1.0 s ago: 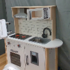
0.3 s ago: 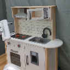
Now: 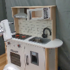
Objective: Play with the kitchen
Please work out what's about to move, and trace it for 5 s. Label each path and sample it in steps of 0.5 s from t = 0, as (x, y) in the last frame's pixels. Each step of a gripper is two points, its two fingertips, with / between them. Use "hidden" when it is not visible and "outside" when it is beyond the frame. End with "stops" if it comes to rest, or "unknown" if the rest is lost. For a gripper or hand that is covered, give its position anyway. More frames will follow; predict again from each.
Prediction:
gripper: (14, 24)/(16, 31) (16, 22)/(18, 30) (18, 19)/(20, 27) (20, 18)/(22, 26) (22, 16)/(24, 24) (23, 15)/(26, 23) (25, 14)/(28, 21) (28, 13)/(30, 21) (30, 17)/(30, 17) (32, 17)/(32, 17) (35, 17)/(35, 17)

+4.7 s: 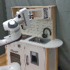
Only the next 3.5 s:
white toy microwave door: (39, 14) (39, 14) (39, 14) (38, 14) (38, 14) (39, 13) (39, 13) (39, 13)
gripper: (33, 17)/(33, 17) (35, 16)/(35, 16) (35, 14)/(35, 14) (34, 14)/(34, 14) (33, 14)/(33, 14) (33, 14)/(33, 14) (33, 14)/(33, 14) (33, 14)/(33, 14)

